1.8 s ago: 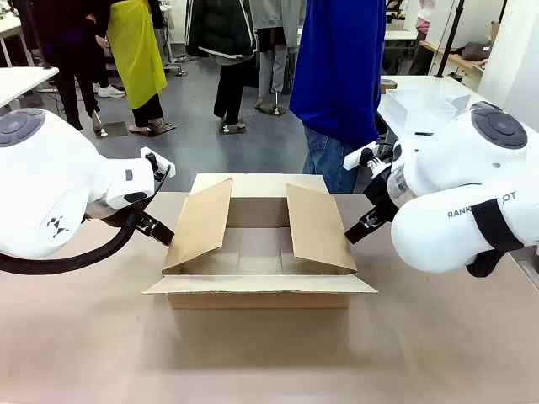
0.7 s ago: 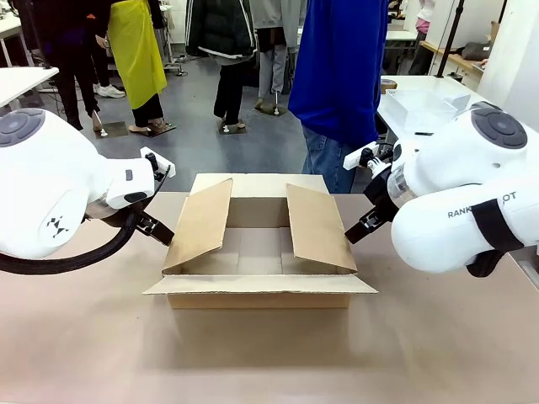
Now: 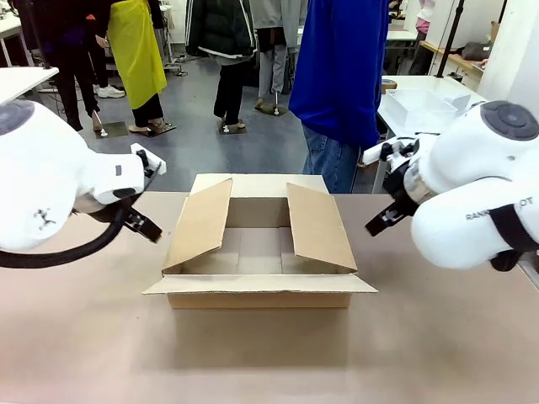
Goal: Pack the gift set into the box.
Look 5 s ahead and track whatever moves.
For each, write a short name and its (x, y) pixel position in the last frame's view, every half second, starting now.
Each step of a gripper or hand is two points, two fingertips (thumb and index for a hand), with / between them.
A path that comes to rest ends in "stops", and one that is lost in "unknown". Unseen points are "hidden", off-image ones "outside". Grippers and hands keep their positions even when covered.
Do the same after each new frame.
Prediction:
hand on the left: outside (358, 165)/(365, 169) (357, 165)/(364, 168) (389, 138)/(395, 140) (420, 119)/(426, 120) (443, 131)/(450, 134) outside outside outside outside outside
robot's left gripper: (157, 240)/(128, 220) (133, 208)/(100, 200) outside/(4, 179) outside outside (31, 150)/(30, 184) (168, 186)/(147, 205) (197, 183)/(167, 202) (234, 194)/(190, 205) (219, 188)/(176, 202) (222, 191)/(179, 205)
robot's right gripper: (400, 214)/(370, 232) (423, 200)/(385, 202) (528, 145)/(522, 104) outside outside (503, 178)/(483, 144) (379, 195)/(348, 181) (356, 203)/(320, 197) (340, 206)/(299, 209) (369, 209)/(326, 199) (370, 206)/(331, 191)

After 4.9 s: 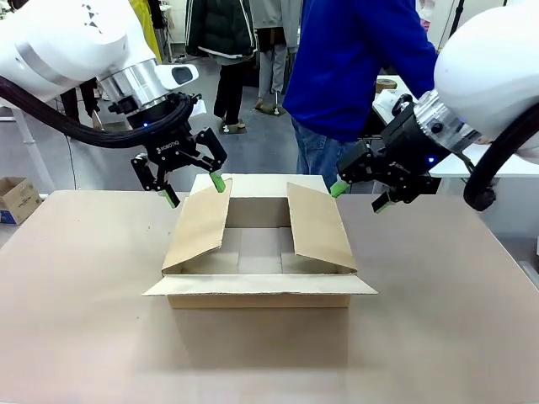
robot's left gripper: (222, 190)/(179, 204) (224, 193)/(182, 207) (226, 193)/(184, 207) (250, 210)/(207, 213) (233, 212)/(190, 208) (233, 221)/(190, 214) (212, 200)/(167, 195) (172, 188)/(125, 191) (134, 196)/(89, 209) (147, 193)/(102, 204) (146, 193)/(101, 204)
robot's right gripper: (373, 210)/(334, 193) (353, 205)/(313, 196) (356, 203)/(315, 194) (355, 204)/(315, 194) (355, 204)/(315, 194) (355, 204)/(315, 194) (355, 204)/(315, 194) (355, 204)/(315, 194) (355, 204)/(315, 194) (355, 204)/(315, 194) (329, 205)/(285, 207)

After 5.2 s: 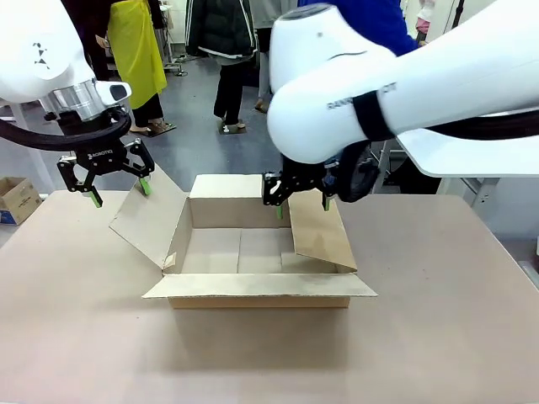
white plastic basket: hidden hidden hidden hidden (424, 106) (409, 93) (388, 96) (375, 107) (357, 122) (321, 125) (281, 132)
grey CAMPUS pencil case: hidden hidden hidden hidden (434, 102) (419, 89) (403, 93) (389, 103) (368, 120) (327, 126) (289, 133)
black pen: hidden hidden hidden hidden hidden hidden hidden hidden hidden (264, 127) (237, 134)
small white rectangular case: hidden hidden hidden hidden hidden hidden (384, 87) (369, 95) (353, 109) (325, 112) (302, 115)
hand on the left: outside outside outside outside (432, 106)/(430, 117) (414, 90)/(416, 101) (375, 92)/(382, 104) (348, 98)/(355, 110) (316, 110)/(321, 124) (272, 105)/(267, 124) (230, 103)/(218, 114)
hand on the right: outside outside outside outside outside (381, 69)/(391, 72) (398, 76)/(409, 81) (395, 86)/(407, 91) (388, 103)/(397, 108) (359, 105)/(370, 118) (343, 111)/(349, 130)
robot's right gripper: (324, 209)/(281, 214) (320, 221)/(279, 229) (349, 207)/(307, 213) (387, 193)/(341, 192) (431, 212)/(384, 199) (432, 217)/(385, 203) stops

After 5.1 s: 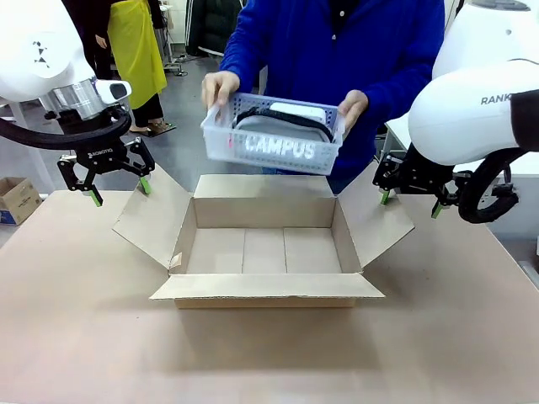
white plastic basket: (273, 134) (267, 214) (267, 241) (267, 243) (267, 243) (267, 243) (267, 243) (267, 243) (267, 243) (267, 243) hidden
grey CAMPUS pencil case: (281, 135) (277, 220) (277, 252) (277, 256) (277, 256) (277, 256) (277, 256) (277, 256) (277, 256) (277, 256) hidden
black pen: (230, 136) (213, 220) (213, 251) (214, 254) (214, 254) (214, 254) (214, 254) (214, 254) hidden hidden hidden
white pen with black cap: hidden (216, 236) (219, 250) (220, 253) (220, 253) (220, 253) (220, 253) (220, 253) hidden hidden hidden
small white rectangular case: (297, 116) (286, 192) (284, 223) (284, 226) (284, 226) (284, 226) (284, 226) (284, 226) (284, 226) (284, 226) hidden
hand on the left: (221, 104)/(209, 112) (218, 181)/(193, 197) (227, 208)/(194, 230) (251, 176)/(239, 186) outside outside outside (185, 157)/(179, 186) (203, 175)/(209, 208) (154, 221)/(159, 240) (175, 253)/(169, 275)
hand on the right: (341, 113)/(345, 133) (331, 186)/(341, 200) (325, 211)/(342, 234) (309, 175)/(318, 186) (324, 181)/(330, 187) (334, 179)/(343, 189) (340, 172)/(353, 187) (346, 165)/(364, 184) (318, 205)/(326, 211) (318, 202)/(348, 220) (318, 202)/(344, 206)
robot's left gripper: (146, 192)/(101, 203) (146, 192)/(101, 203) (146, 192)/(101, 203) (146, 192)/(101, 203) (57, 134)/(34, 167) outside outside outside stops
robot's right gripper: (433, 215)/(386, 201) (433, 215)/(386, 201) (433, 215)/(386, 201) (433, 216)/(386, 201) (475, 187)/(435, 147) (531, 208)/(500, 155) (519, 193)/(484, 142) stops

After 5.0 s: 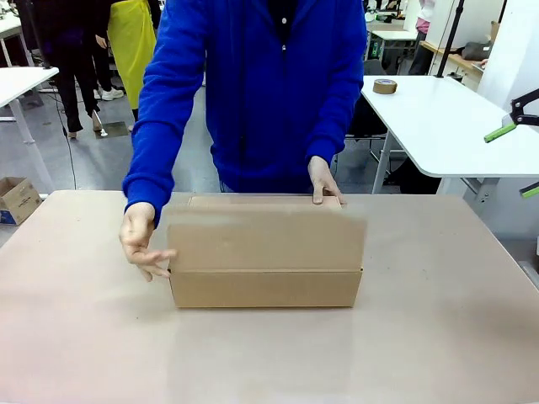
brown cardboard box: (265, 252) (268, 252) (279, 254) (273, 255) (268, 256) stops
hand on the left: (175, 253)/(169, 275) (211, 236)/(194, 266) (228, 193)/(206, 214) (229, 192)/(207, 213) stops
hand on the right: (318, 202)/(344, 206) (295, 206)/(289, 200) (313, 220)/(334, 234) (308, 207)/(327, 223) (303, 194)/(321, 213) (302, 192)/(319, 210) stops
robot's left gripper: outside outside outside outside (143, 174)/(151, 191) (153, 182)/(162, 187) (196, 177)/(203, 174) (205, 184)/(212, 180) (223, 221)/(229, 199) (232, 229)/(237, 203) (234, 233)/(237, 207)
robot's right gripper: (521, 194)/(486, 143) (521, 194)/(486, 143) (521, 194)/(486, 143) (516, 196)/(481, 146) (372, 204)/(335, 174) (356, 204)/(323, 175) (306, 185)/(288, 173) (302, 188)/(291, 183) (295, 202)/(299, 225) (289, 208)/(289, 231) (286, 208)/(286, 229)

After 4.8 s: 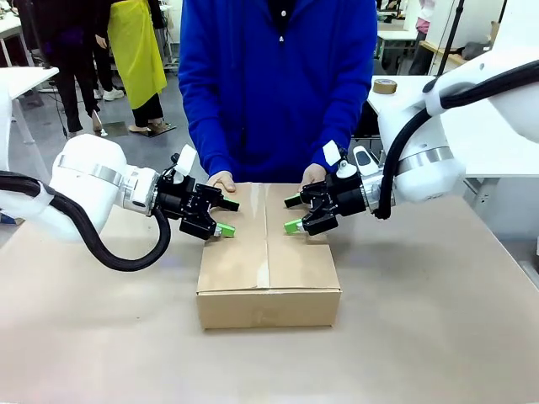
brown tape roll: (385, 86) (385, 86) (385, 86) (385, 86) (385, 86) (387, 84) (376, 77) (328, 82) (294, 107) (285, 125) (280, 130)
hand on the left: (233, 190)/(209, 210) (232, 189)/(208, 209) (230, 189)/(208, 208) (255, 181)/(248, 190) outside (291, 164)/(296, 169) (345, 106)/(348, 114) (326, 81)/(331, 96) (266, 81)/(271, 94) (262, 144)/(258, 152) (273, 212)/(261, 220)
hand on the right: (301, 192)/(320, 209) (302, 190)/(320, 207) (304, 189)/(319, 205) (318, 182)/(324, 187) (344, 145)/(349, 149) (369, 100)/(378, 98) (374, 72)/(386, 74) (327, 63)/(338, 75) (294, 81)/(300, 99) (286, 106)/(292, 125) (281, 119)/(288, 138)

